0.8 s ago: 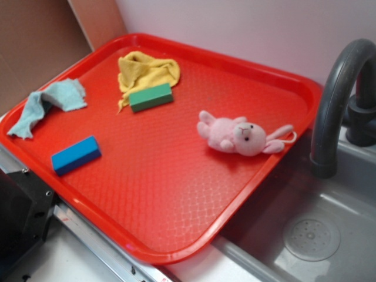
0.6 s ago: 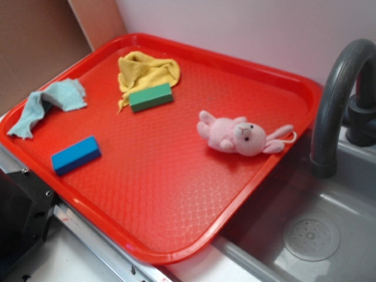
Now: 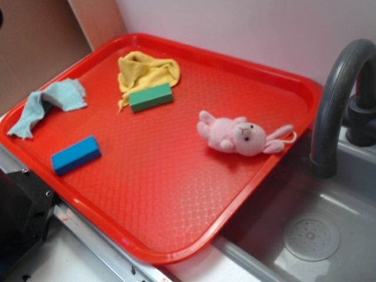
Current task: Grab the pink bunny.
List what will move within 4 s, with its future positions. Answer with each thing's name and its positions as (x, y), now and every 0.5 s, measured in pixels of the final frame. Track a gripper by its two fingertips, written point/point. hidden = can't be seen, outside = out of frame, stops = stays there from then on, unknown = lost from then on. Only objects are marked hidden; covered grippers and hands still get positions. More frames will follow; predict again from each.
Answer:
pink plush bunny: (241, 135) (241, 135) (241, 135) (241, 135) (241, 135) (242, 135) (244, 135) (219, 114) (151, 59)
black robot gripper: outside (42, 52)/(38, 11) (105, 76)/(106, 29) (167, 99)/(169, 49) (200, 132)/(208, 81) (226, 160)/(239, 109) (225, 172)/(238, 122) (205, 150)/(215, 113) (150, 88)/(154, 64)

